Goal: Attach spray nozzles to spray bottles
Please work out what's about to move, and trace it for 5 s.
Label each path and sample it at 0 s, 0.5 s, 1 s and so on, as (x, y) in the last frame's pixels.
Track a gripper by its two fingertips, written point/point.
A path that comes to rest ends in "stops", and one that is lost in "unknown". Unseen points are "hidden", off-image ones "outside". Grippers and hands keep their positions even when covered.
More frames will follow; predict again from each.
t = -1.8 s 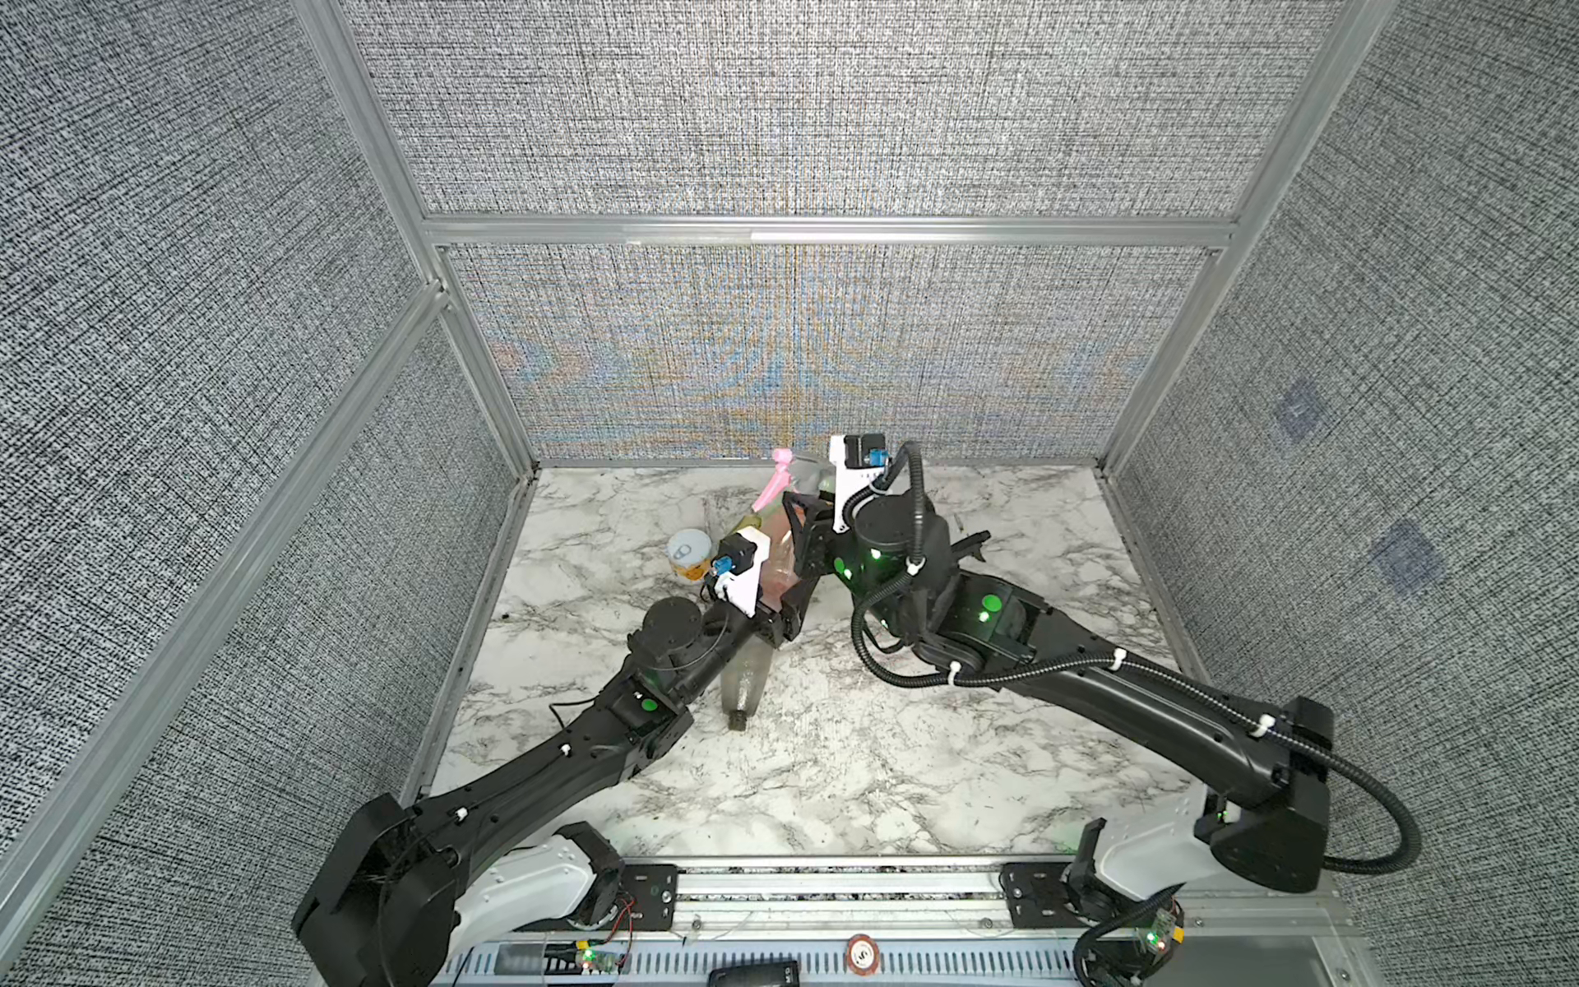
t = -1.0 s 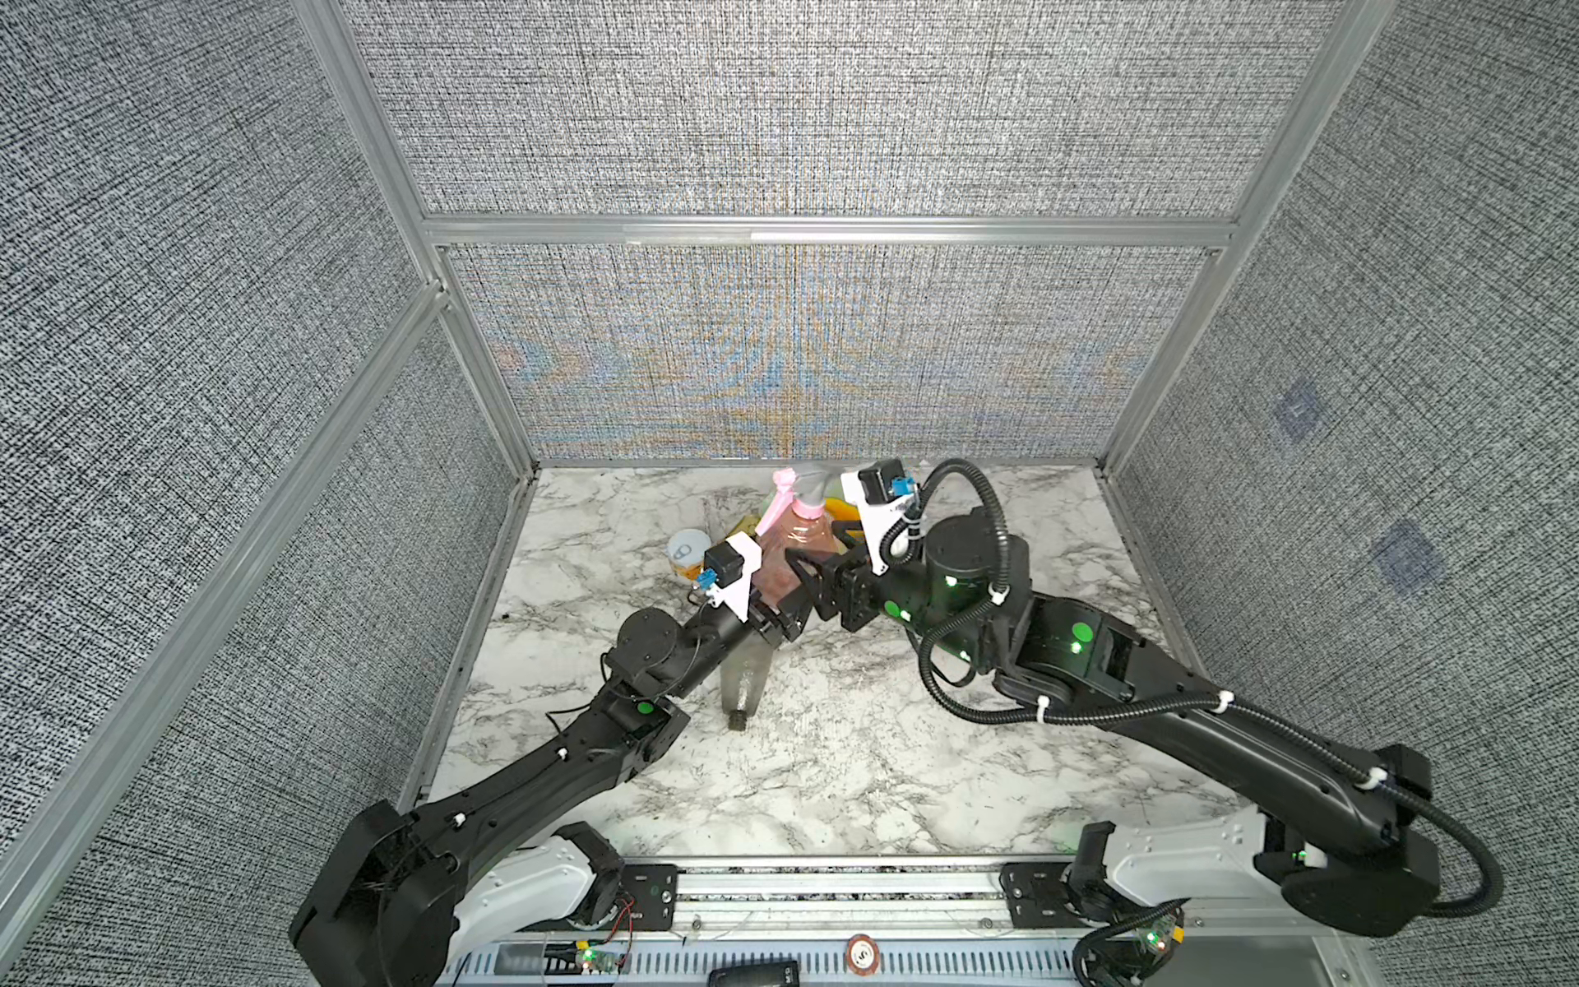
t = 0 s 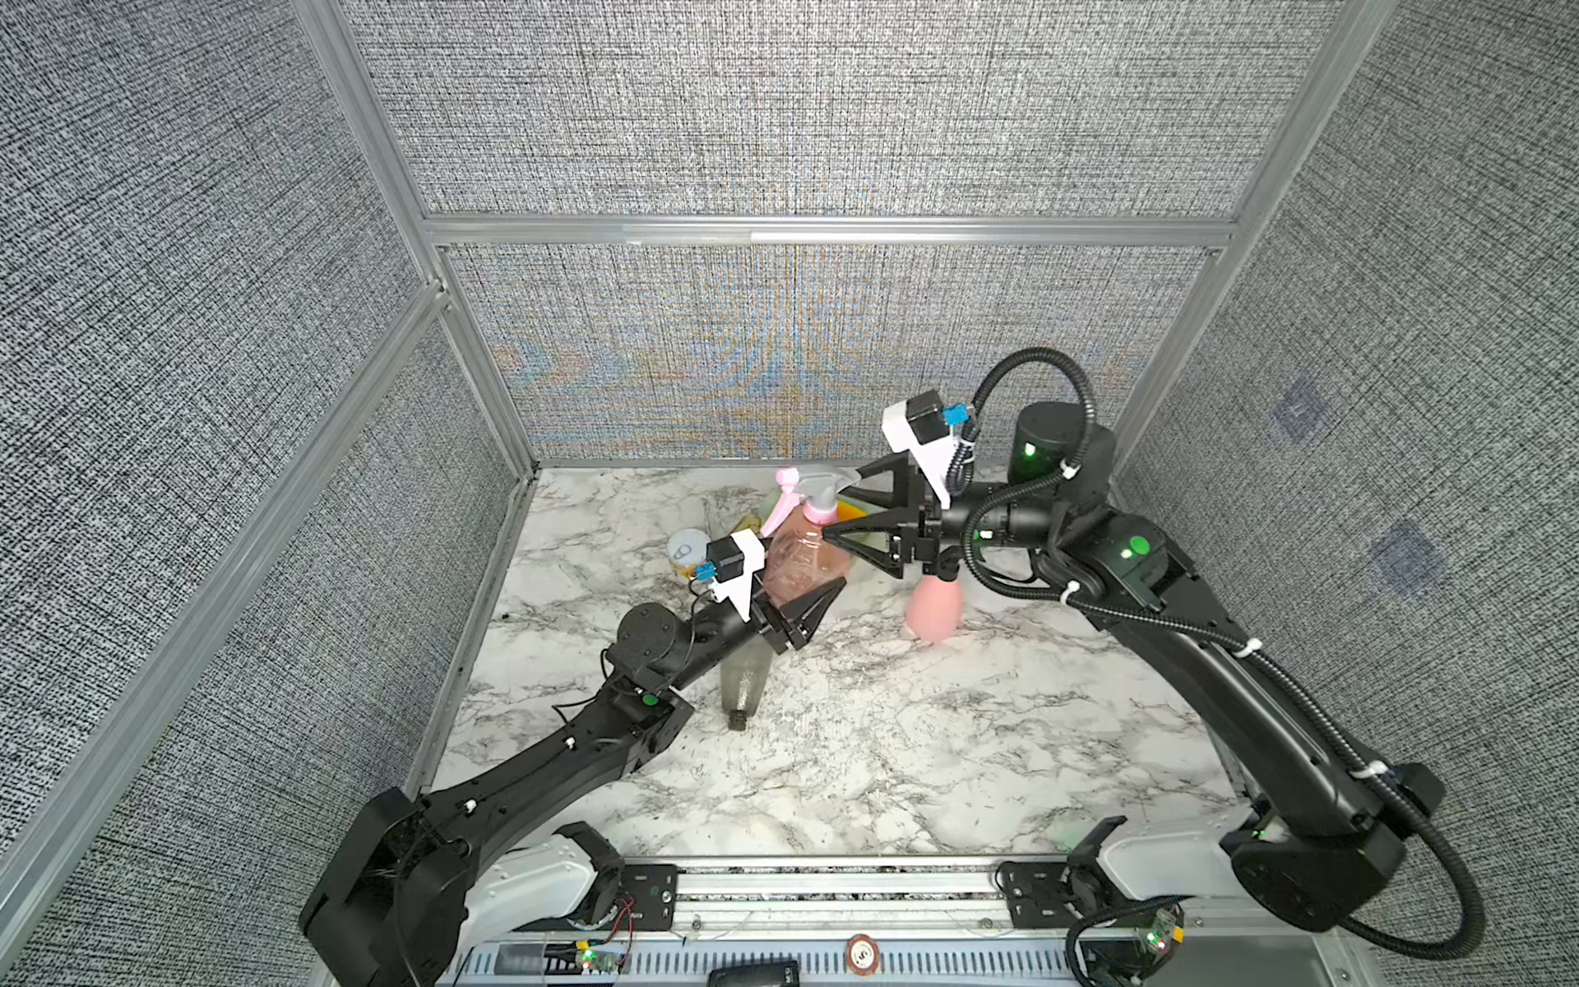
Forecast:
translucent pink bottle: (804, 558) (806, 559) (799, 556) (787, 550) (775, 546) (768, 548) (774, 548) (785, 546) stops
grey and pink spray nozzle: (807, 493) (809, 486) (803, 475) (793, 461) (782, 449) (775, 447) (789, 451) (803, 455) stops
robot's left gripper: (807, 534)/(842, 578) (811, 537)/(845, 581) (810, 536)/(844, 580) (793, 528)/(832, 565) (769, 523)/(815, 552) (750, 523)/(799, 547) (770, 519)/(816, 551) (775, 521)/(820, 555) stops
robot's right gripper: (823, 530)/(832, 486) (814, 519)/(818, 491) (813, 513)/(815, 500) (788, 499)/(799, 486) (769, 485)/(788, 480) (758, 478)/(778, 476) (760, 492)/(799, 480) (784, 545)/(835, 519) (820, 533)/(859, 507) (803, 510)/(819, 490) (793, 502)/(802, 489)

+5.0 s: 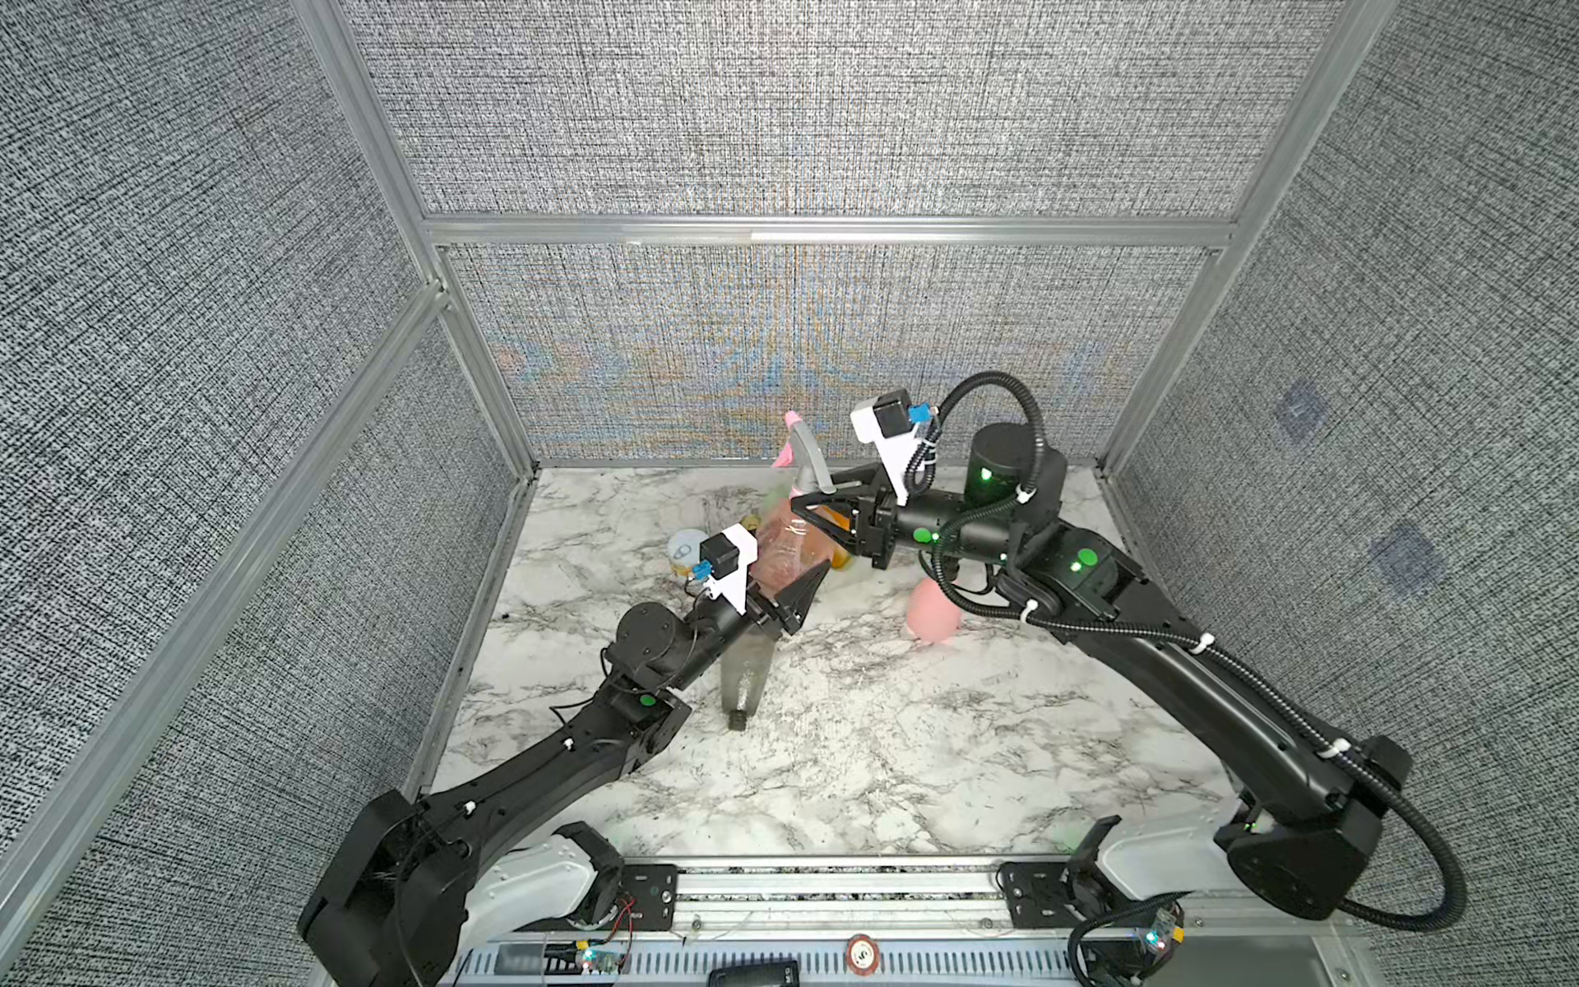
grey and pink spray nozzle: (804, 456) (792, 447) (792, 447) (811, 459) (841, 474) (852, 480) (856, 482) (852, 481) (843, 476) (822, 469) hidden
robot's left gripper: (786, 523)/(827, 561) (777, 520)/(820, 553) (763, 519)/(809, 547) (774, 521)/(819, 555) (804, 532)/(840, 574) (825, 543)/(853, 588) (825, 542)/(851, 588) (823, 541)/(850, 586) (813, 535)/(845, 575) (792, 521)/(831, 555) (770, 523)/(814, 549)
robot's right gripper: (793, 502)/(802, 489) (776, 494)/(787, 485) (766, 485)/(786, 481) (785, 521)/(830, 502) (867, 539)/(903, 496) (853, 516)/(853, 467) (828, 521)/(825, 488) (822, 513)/(822, 501) (811, 504)/(816, 492) (783, 484)/(799, 476) (771, 475)/(792, 474)

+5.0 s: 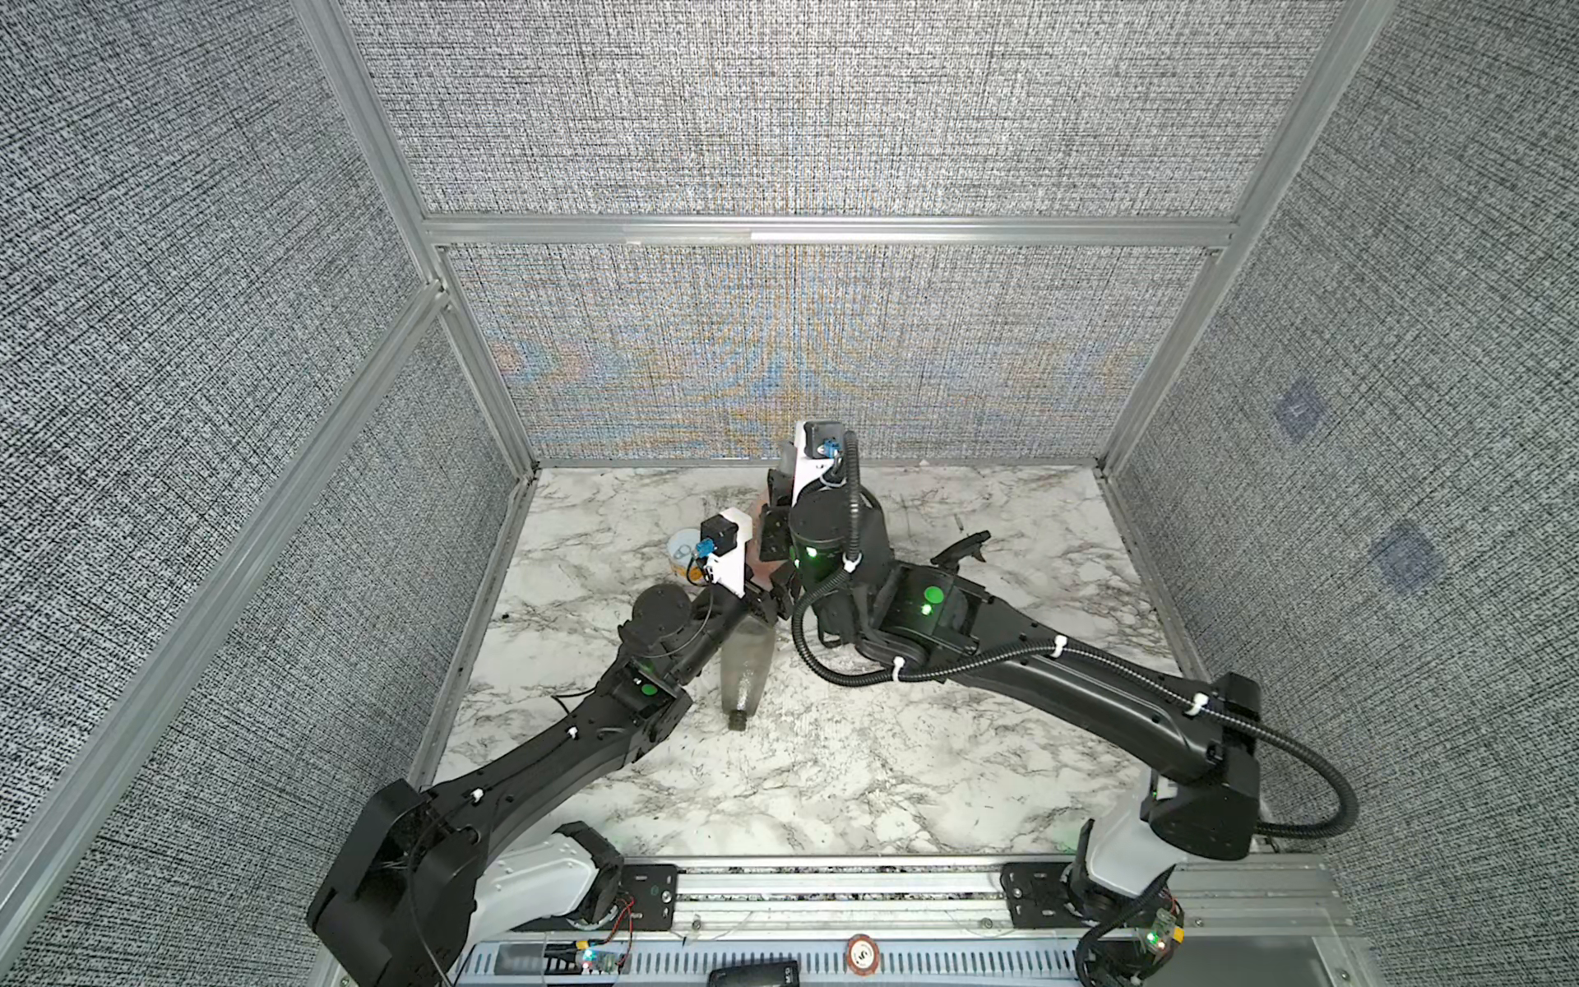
translucent pink bottle: (772, 540) (772, 540) (778, 539) (787, 542) (799, 549) (807, 554) (809, 555) (806, 550) (798, 543) (787, 537) (785, 535)
grey and pink spray nozzle: hidden (802, 471) (805, 477) (813, 484) (823, 492) (830, 498) (832, 498) (824, 491) (809, 482) (791, 473) (787, 473)
robot's left gripper: (770, 523)/(814, 549) (775, 518)/(819, 551) (778, 520)/(819, 554) (778, 521)/(817, 555) (809, 530)/(838, 574) (822, 537)/(845, 583) (825, 539)/(846, 584) (823, 535)/(845, 580) (810, 526)/(839, 565) (802, 523)/(835, 559) (792, 523)/(828, 557)
robot's right gripper: (771, 475)/(792, 474) (759, 482)/(802, 473) (770, 511)/(827, 490) (848, 534)/(895, 504) (867, 517)/(876, 487) (827, 530)/(828, 498) (813, 514)/(814, 496) (807, 510)/(809, 494) (791, 494)/(802, 481) stops

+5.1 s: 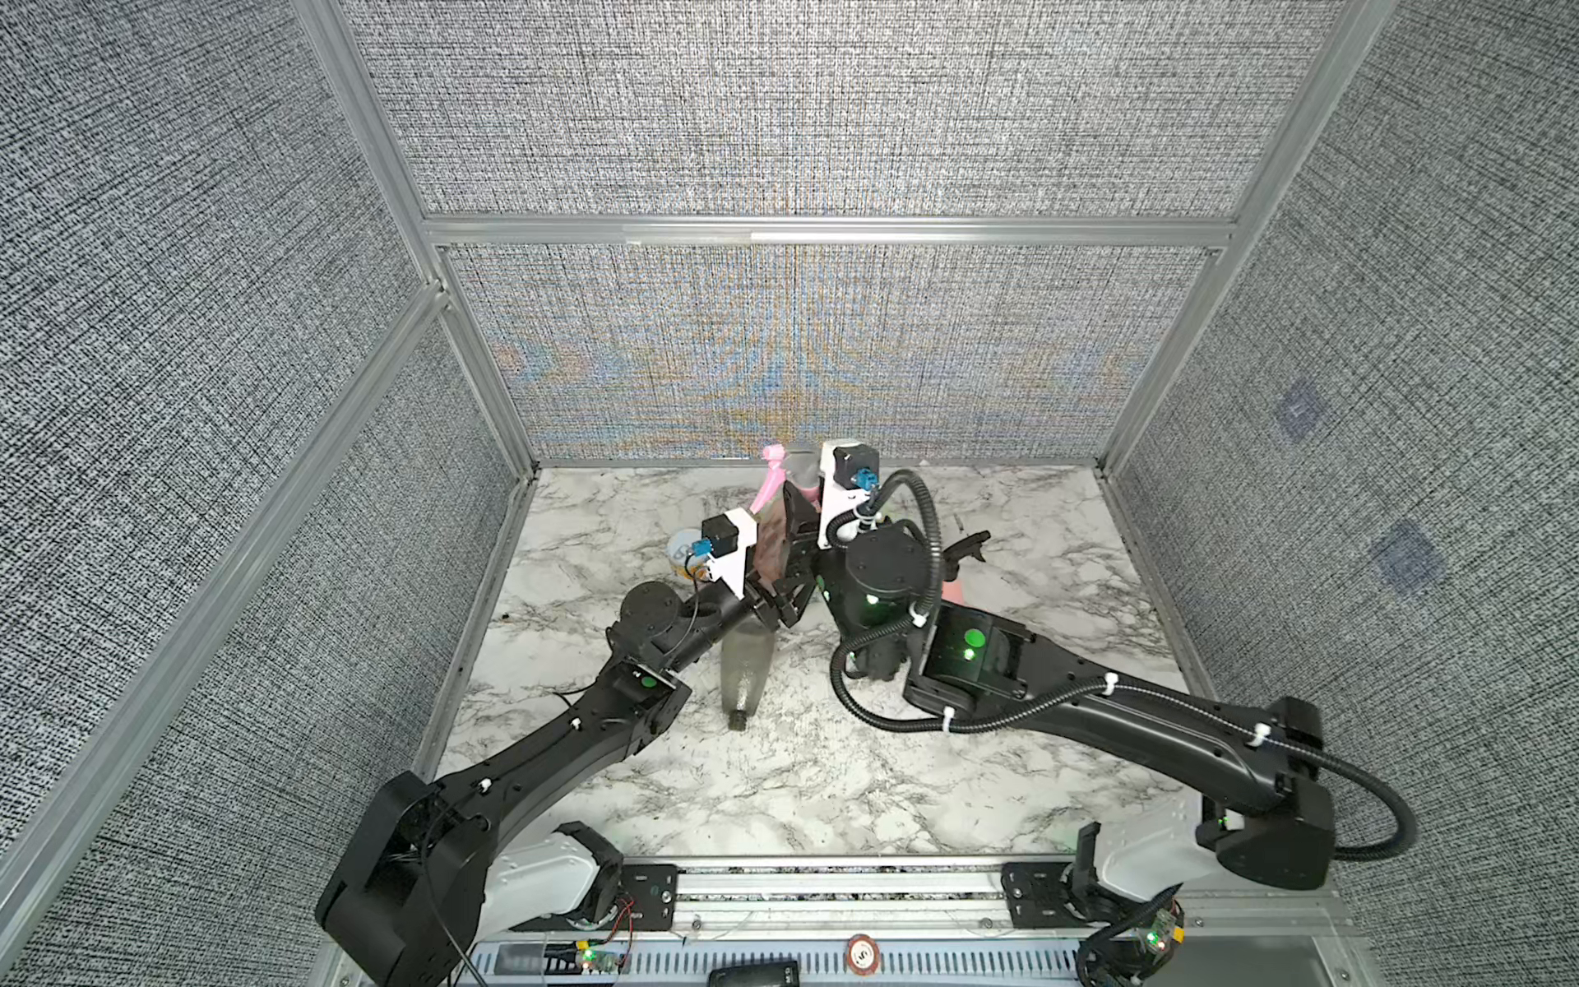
translucent pink bottle: (785, 535) (799, 543) (808, 552) (814, 559) (813, 559) (808, 554) (805, 551) (807, 547) (814, 540) (839, 526) (852, 580)
grey and pink spray nozzle: (787, 474) (792, 476) (806, 482) (813, 485) (810, 482) (800, 474) (795, 470) (799, 464) (810, 456) (840, 440) (846, 520)
robot's left gripper: (793, 522)/(829, 558) (800, 525)/(833, 564) (819, 536)/(844, 578) (828, 542)/(849, 587) (829, 542)/(848, 589) (815, 531)/(841, 574) (814, 535)/(842, 577) (821, 536)/(846, 580) (819, 525)/(851, 575) (797, 516)/(843, 574) (670, 502)/(746, 519)
robot's right gripper: (784, 488)/(810, 484) (781, 548)/(835, 517) (843, 536)/(868, 495) (816, 518)/(823, 490) (809, 511)/(813, 497) (781, 502)/(792, 487) (782, 532)/(819, 496) (790, 568)/(822, 523) (785, 547)/(811, 515) (808, 525)/(839, 491) (828, 572)/(866, 547)

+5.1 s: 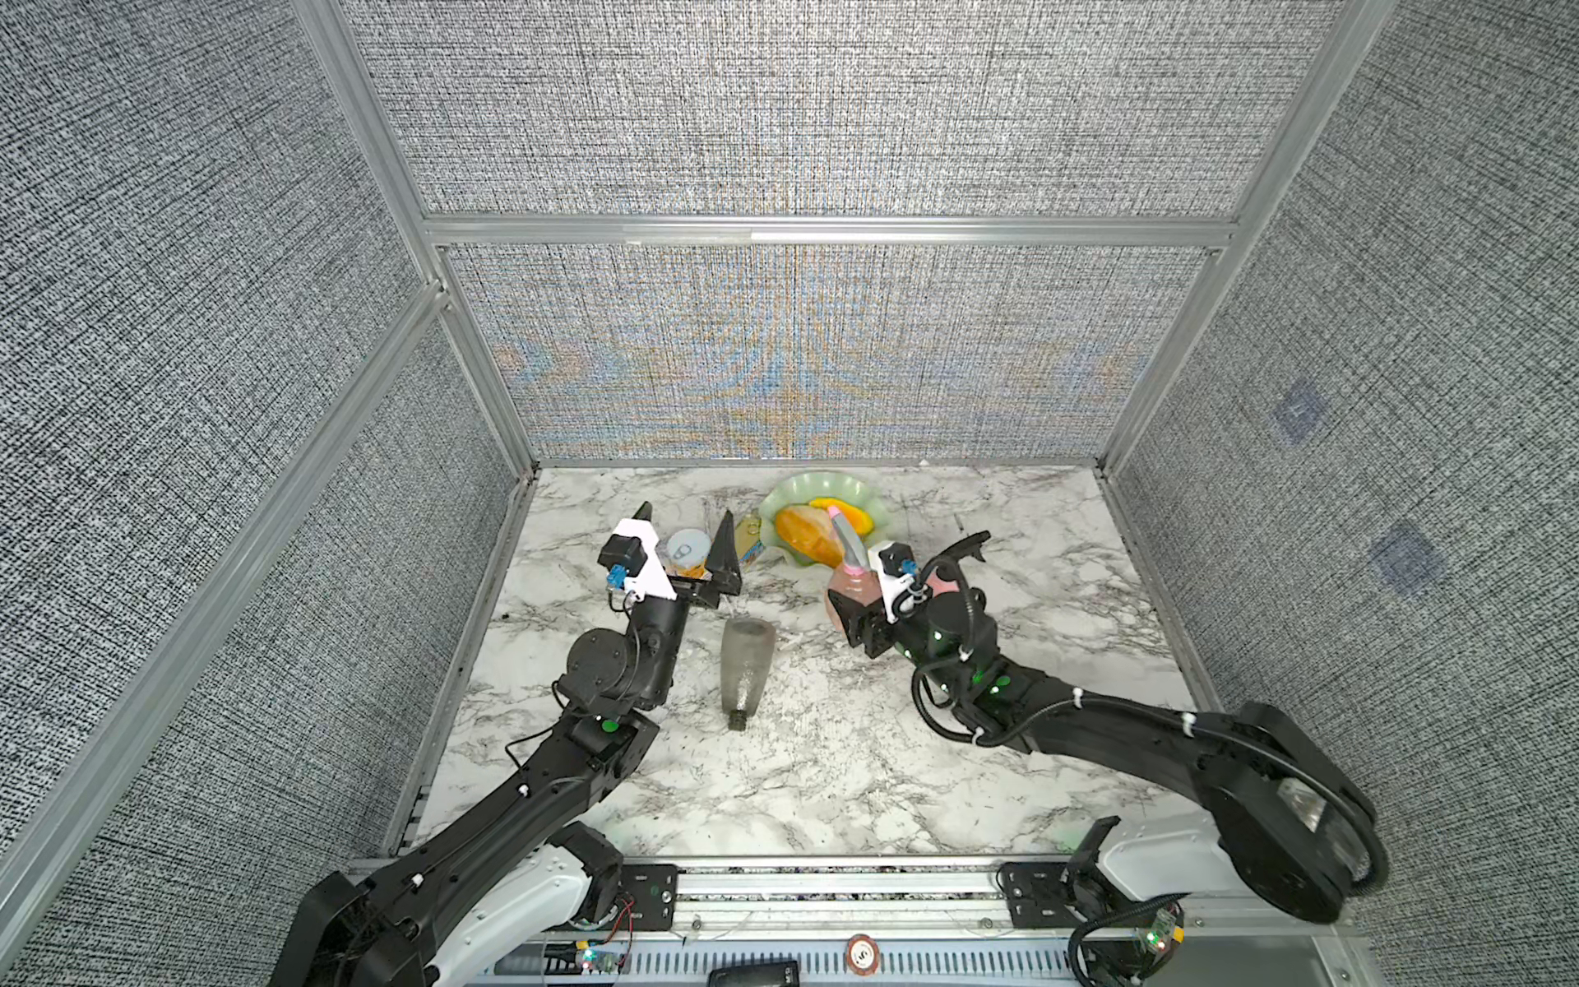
translucent grey bottle: (745, 669) (745, 669) (745, 669) (745, 669) (745, 669) (745, 669) (750, 669) (773, 672) (795, 671) (816, 666) (826, 665)
robot's left gripper: (651, 504)/(729, 514) (637, 508)/(714, 508) (641, 510)/(717, 509) (642, 509)/(718, 510) (628, 483)/(705, 470) (696, 591)/(757, 582) (722, 649)/(778, 636) (746, 690)/(798, 674) (713, 627)/(771, 613) (659, 600)/(724, 586) (656, 603)/(721, 589)
robot's right gripper: (829, 591)/(867, 570) (826, 603)/(867, 591) (821, 597)/(864, 589) (823, 598)/(876, 588) (833, 631)/(892, 612) (875, 616)/(943, 596) (882, 627)/(951, 602) (878, 622)/(946, 595) (827, 632)/(877, 599) (790, 664)/(835, 631) (771, 661)/(810, 622)

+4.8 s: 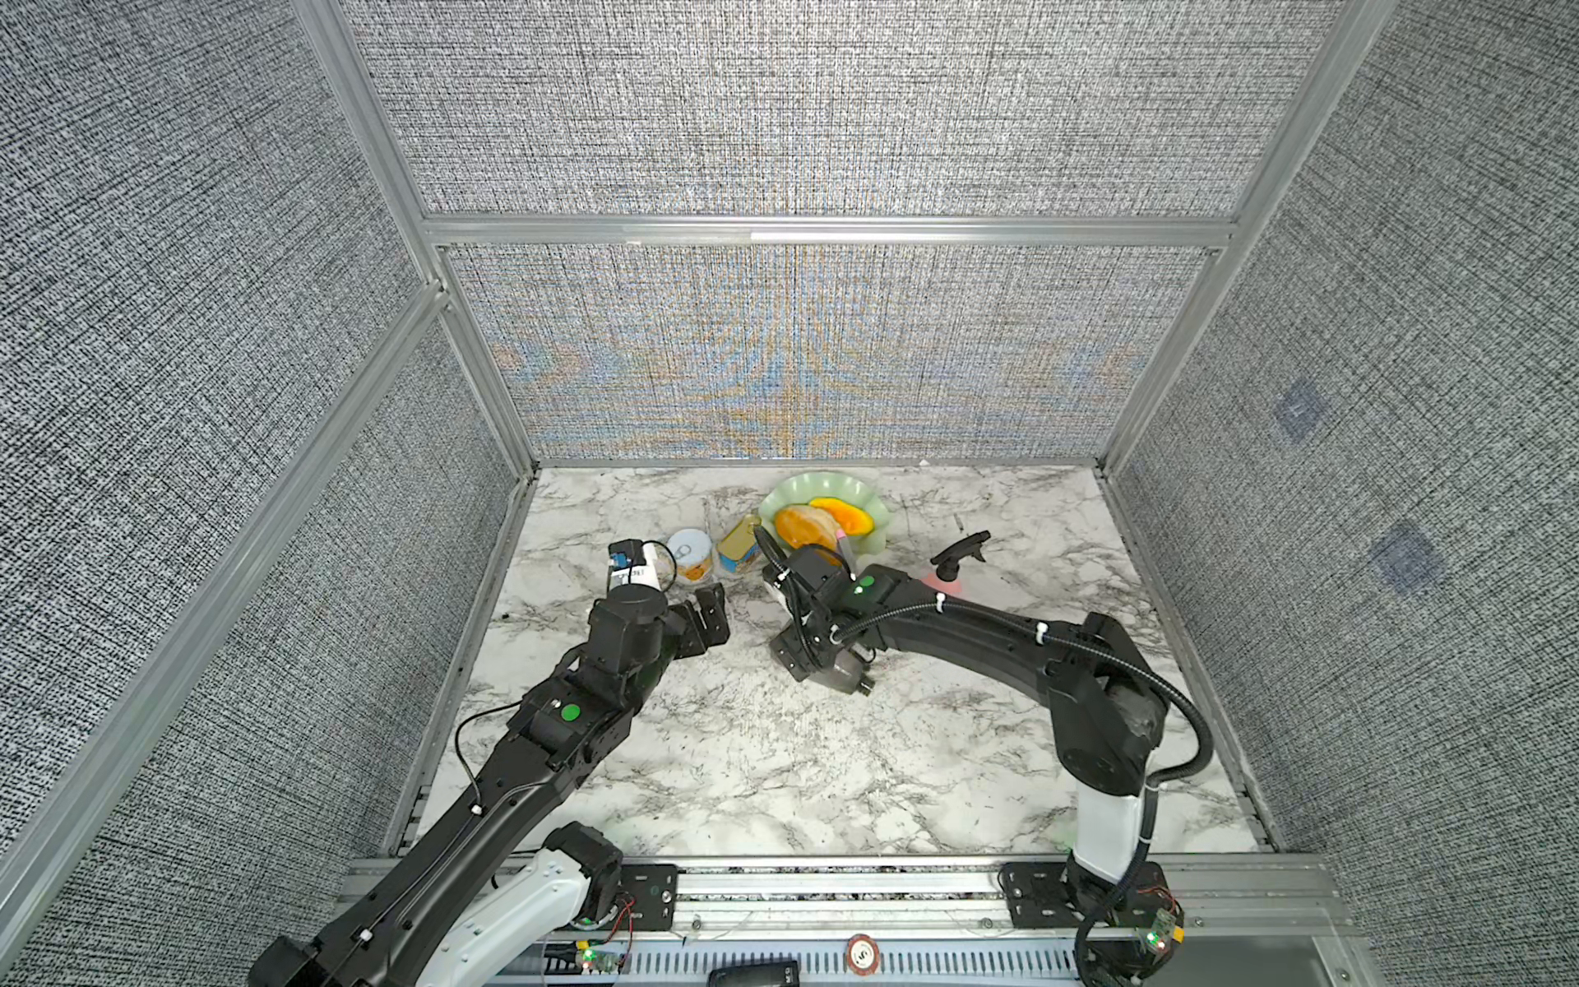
translucent grey bottle: (829, 664) (822, 668) (828, 695) (850, 726) (908, 730) (945, 728) (940, 721) (936, 714) (903, 642) (837, 592) (811, 582)
robot's left gripper: (655, 602)/(721, 588) (656, 599)/(721, 586) (656, 598)/(721, 586) (661, 600)/(726, 589) (675, 606)/(736, 596) (676, 610)/(736, 601) (675, 612)/(735, 603) (677, 610)/(736, 603) (741, 610)/(782, 640) (810, 600)/(838, 663) (815, 582)/(848, 637)
robot's right gripper: (786, 657)/(827, 621) (755, 660)/(791, 621) (752, 697)/(786, 654) (831, 691)/(892, 664) (889, 688)/(951, 691) (904, 714)/(963, 704) (905, 719)/(954, 705) (898, 705)/(935, 696) (860, 613)/(892, 599) (795, 558)/(826, 536) (772, 561)/(801, 537)

